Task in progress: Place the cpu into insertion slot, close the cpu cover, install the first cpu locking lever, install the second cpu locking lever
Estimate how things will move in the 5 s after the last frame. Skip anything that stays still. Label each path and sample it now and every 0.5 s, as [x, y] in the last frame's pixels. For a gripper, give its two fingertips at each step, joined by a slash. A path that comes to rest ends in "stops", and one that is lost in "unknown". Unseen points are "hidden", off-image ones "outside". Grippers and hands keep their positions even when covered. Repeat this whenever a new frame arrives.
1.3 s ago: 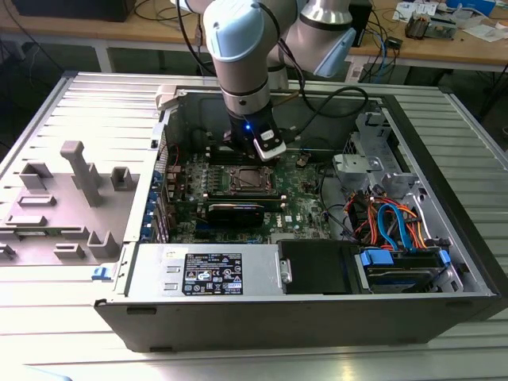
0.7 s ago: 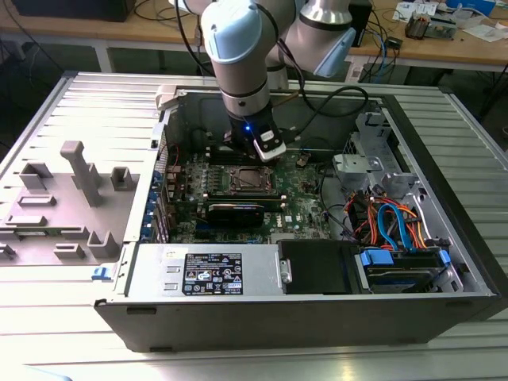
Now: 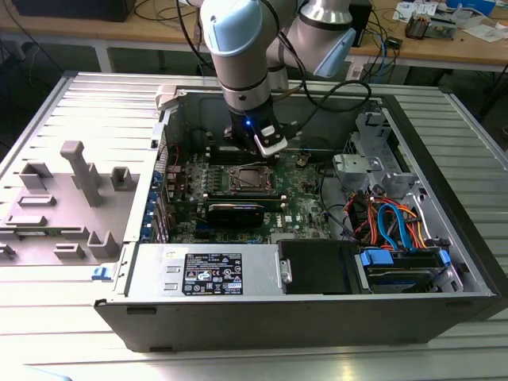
gripper: [262, 160]/[262, 160] [263, 157]/[262, 157] [263, 150]/[263, 150] [264, 147]/[263, 147] [264, 147]/[264, 147] [264, 148]/[263, 148] [260, 149]/[260, 149] stops

